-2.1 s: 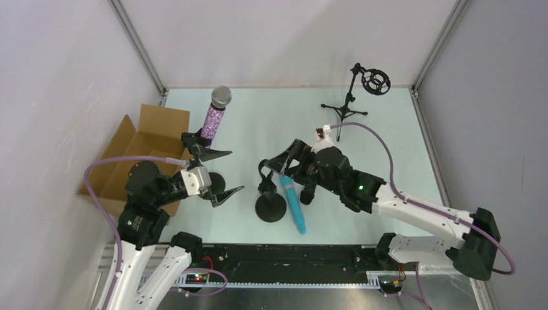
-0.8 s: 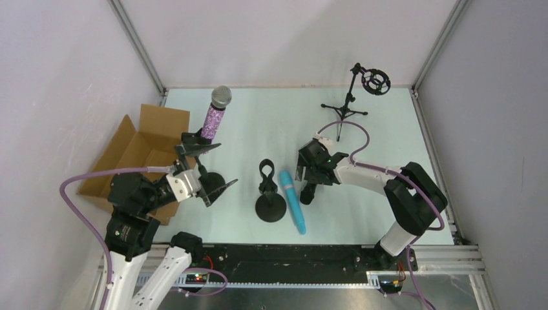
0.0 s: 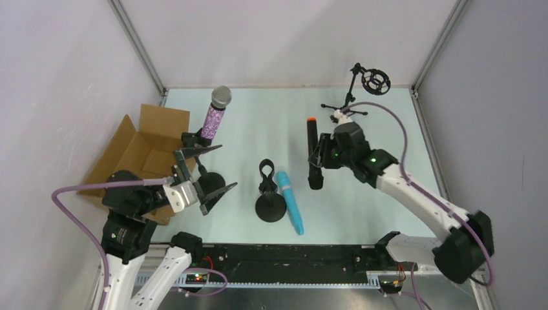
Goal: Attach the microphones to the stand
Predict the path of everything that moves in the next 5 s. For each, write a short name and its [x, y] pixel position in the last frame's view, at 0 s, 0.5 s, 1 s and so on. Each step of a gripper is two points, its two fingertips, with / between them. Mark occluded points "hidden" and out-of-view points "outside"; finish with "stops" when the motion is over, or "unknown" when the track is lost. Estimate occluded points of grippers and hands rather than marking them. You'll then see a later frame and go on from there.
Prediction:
black microphone with orange end: [314, 155] [304, 166] [294, 176] [284, 180] [279, 178] [281, 172] [282, 148] [275, 99] [273, 77] [288, 90] [298, 108]
robot's left gripper: [224, 146]/[238, 181] [242, 160]/[248, 181] [273, 159]/[269, 166] [272, 150]/[269, 157] [268, 148]/[268, 151] [266, 141]/[266, 145] [263, 136]/[265, 142] [231, 83]/[242, 94] [256, 93]/[265, 105] [276, 114]/[282, 127] [283, 130]/[286, 144]
robot's right gripper: [311, 159]/[318, 160] [307, 161]/[311, 160] [295, 181]/[297, 181] [285, 186]/[288, 186] [280, 183]/[282, 182] [290, 161]/[291, 161] [301, 123]/[307, 126] [319, 119]/[331, 117] [311, 136]/[320, 113] [296, 137]/[304, 102] [283, 136]/[288, 96]

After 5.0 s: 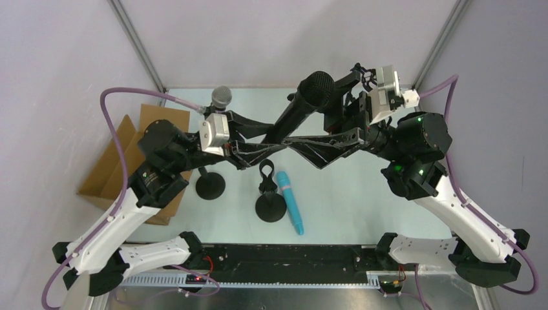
black microphone with orange end: [299, 109] [300, 114] [306, 120] [316, 148] [300, 182] [296, 186] [319, 188] [326, 184] [315, 172] [301, 159] [295, 157]
blue microphone: [290, 202] [290, 202] [290, 202] [291, 202] [291, 202] [300, 201] [309, 198] [318, 197] [327, 197] [332, 197] [336, 197]
robot's left gripper: [283, 130]/[286, 144] [283, 136]/[285, 150] [263, 124]/[277, 161] [253, 163]/[269, 187] [263, 172]/[279, 191] [269, 168]/[285, 187] [269, 170]/[278, 180] [272, 180]/[279, 197] [270, 178]/[279, 204] [264, 173]/[276, 198] [263, 179]/[274, 204]
robot's right gripper: [283, 136]/[288, 96] [279, 125]/[281, 108] [290, 122]/[294, 108] [306, 160]/[313, 152] [288, 182]/[294, 176] [284, 183]/[290, 178] [309, 182]/[317, 179] [317, 178]/[324, 175] [304, 167]/[312, 163] [291, 143]/[299, 138] [278, 164]/[285, 156]

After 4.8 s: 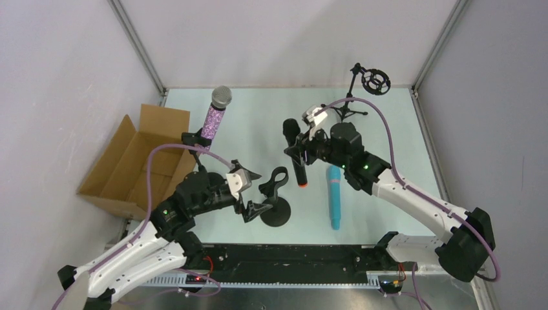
black microphone with orange end: [295, 152] [295, 163] [299, 170] [306, 170] [313, 165] [319, 159] [320, 143] [301, 136] [289, 137] [289, 147] [286, 154]
blue microphone: [334, 197] [338, 197] [342, 197] stops
robot's left gripper: [262, 177]/[273, 204] [260, 176]/[273, 200] [260, 172]/[273, 197] [276, 174]/[282, 201] [279, 165]/[288, 192] [266, 163]/[279, 187] [269, 168]/[280, 191] [272, 171]/[280, 192] [272, 180]/[274, 184] [269, 176]/[274, 185] [268, 174]/[274, 187]
robot's right gripper: [285, 150]/[292, 144] [282, 165]/[288, 158] [284, 178]/[290, 170] [297, 165]/[305, 158] [300, 164]/[308, 158] [308, 158]/[316, 153] [311, 146]/[319, 139] [283, 128]/[291, 119] [276, 137]/[284, 127] [277, 146]/[284, 137] [272, 157]/[280, 148]

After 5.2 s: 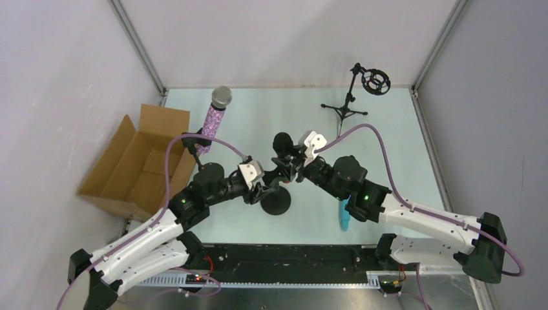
black microphone with orange end: [285, 157] [286, 151] [286, 133] [275, 110] [270, 97] [260, 100] [256, 102] stops
black round-base stand with clip: [276, 190] [276, 187] [277, 177] [276, 162] [265, 140] [256, 142] stops
robot's left gripper: [268, 174]/[274, 187] [263, 164]/[276, 188] [249, 147]/[265, 177] [240, 147]/[258, 177] [239, 150]/[257, 179] [239, 151]/[257, 180] [241, 151]/[258, 181] [242, 151]/[258, 181] [244, 150]/[260, 180] stops
robot's right gripper: [273, 157]/[280, 148] [275, 155]/[284, 147] [275, 131]/[285, 124] [266, 104]/[275, 99] [260, 90]/[270, 85] [248, 96]/[258, 92] [246, 108]/[266, 100] [250, 105]/[275, 95] [369, 67]/[391, 75] [392, 100]/[398, 120] [390, 88]/[388, 107]

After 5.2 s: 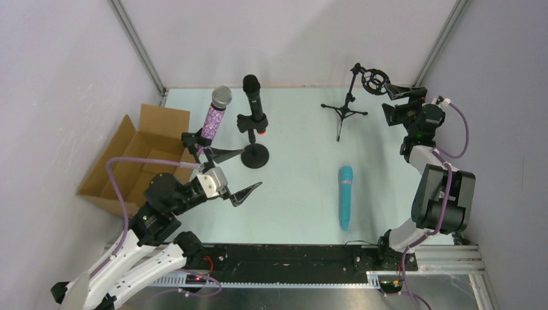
black tripod stand with shock mount: [355, 97] [353, 96] [351, 95] [344, 93] [327, 93] [312, 131] [304, 161] [301, 172] [302, 179] stops
robot's left gripper: [246, 150]/[262, 180] [247, 151]/[262, 180] [247, 151]/[262, 181] [246, 151]/[261, 181] [244, 151]/[260, 181] [243, 149]/[260, 180] [250, 148]/[266, 178] [252, 146]/[267, 175] [253, 147]/[268, 177] [266, 141]/[279, 172] [249, 107]/[271, 138]
robot's right gripper: [387, 85]/[384, 103] [378, 73]/[375, 90] [370, 70]/[368, 77] [357, 64]/[355, 71] [340, 58]/[339, 65] [323, 110]/[323, 115] [306, 141]/[305, 146] [304, 149]/[303, 155] [318, 144]/[317, 158] [332, 147]/[336, 162] [371, 134]/[387, 150]

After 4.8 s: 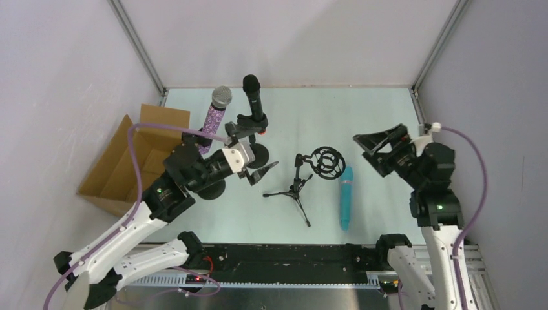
blue microphone: [345, 197] [345, 197] [345, 197] [345, 197] [354, 182] [386, 143] [363, 123] [351, 122] [350, 126] [349, 133] [343, 139]
robot's left gripper: [262, 130]/[278, 160] [227, 103]/[252, 130] [173, 104]/[206, 125] [179, 121]/[209, 142] [190, 130]/[216, 152] [196, 129]/[221, 152] [207, 131]/[230, 154] stops
robot's right gripper: [355, 136]/[363, 152] [355, 166]/[378, 180] [342, 185]/[365, 195] [338, 188]/[353, 194] [350, 176]/[357, 181] [384, 133]/[392, 137] [357, 113]/[367, 112] [332, 111]/[343, 108] [344, 119]/[355, 118] [337, 128]/[347, 127] [334, 134]/[345, 133]

